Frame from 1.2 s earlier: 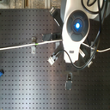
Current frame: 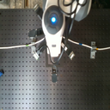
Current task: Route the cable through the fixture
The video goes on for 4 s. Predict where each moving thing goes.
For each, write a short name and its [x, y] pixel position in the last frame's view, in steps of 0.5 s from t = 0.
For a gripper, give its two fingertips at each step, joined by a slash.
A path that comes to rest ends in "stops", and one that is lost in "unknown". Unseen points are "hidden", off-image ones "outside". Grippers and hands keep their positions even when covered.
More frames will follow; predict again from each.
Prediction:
white cable with colored marks: [55, 37] [54, 40] [54, 42] [53, 42] [53, 42] [53, 43] [53, 43] stops
robot's right gripper: [54, 37]/[54, 36] [53, 42]/[52, 41] [54, 42]/[53, 41] [52, 42]/[52, 41] [53, 42]/[52, 41] [53, 42]/[53, 41] [52, 42]/[52, 41] [52, 42]/[52, 41] [52, 43]/[51, 42]

